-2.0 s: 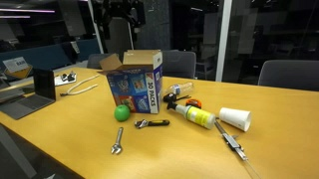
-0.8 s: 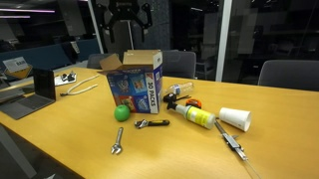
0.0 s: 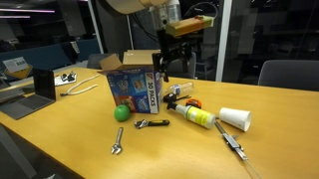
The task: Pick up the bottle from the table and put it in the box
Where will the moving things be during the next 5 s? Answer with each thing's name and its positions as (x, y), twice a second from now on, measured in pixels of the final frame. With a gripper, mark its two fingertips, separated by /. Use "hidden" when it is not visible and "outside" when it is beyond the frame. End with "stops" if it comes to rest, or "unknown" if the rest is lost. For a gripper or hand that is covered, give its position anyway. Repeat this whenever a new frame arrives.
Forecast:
spray bottle with yellow label: (194, 115) (194, 115) (194, 115) (194, 115) (194, 115) (194, 115) (194, 117) (192, 119) (194, 120) (201, 99) (199, 59)
gripper: (186, 72)/(168, 81) (204, 96)/(189, 105) (209, 103)/(197, 112) (205, 102)/(194, 110) (202, 104)/(191, 112) (201, 111)/(190, 119) (203, 114)/(191, 122) (200, 121)/(191, 126) (202, 125)/(191, 128) (211, 102)/(196, 104) (210, 59)/(192, 62)

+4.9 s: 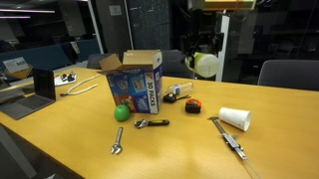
spray bottle with yellow label: (201, 64) (183, 35) (160, 30) (144, 32) (138, 46) (138, 52) (139, 64) (139, 70) stops
gripper: (212, 65)/(194, 68) (191, 28)/(173, 31) (164, 21)/(148, 24) (151, 35)/(137, 35) (146, 50)/(133, 49) (146, 57)/(133, 55) (147, 56)/(130, 54) (146, 54)/(129, 51) (149, 42)/(130, 41) (142, 5)/(118, 9) (128, 10)/(104, 19)

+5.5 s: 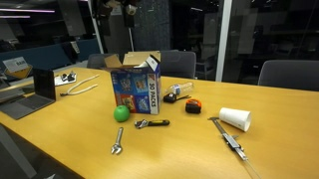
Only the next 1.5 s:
gripper: (130, 27)/(108, 35) (135, 39)/(111, 43) (132, 51)/(102, 51) (131, 55)/(100, 55)

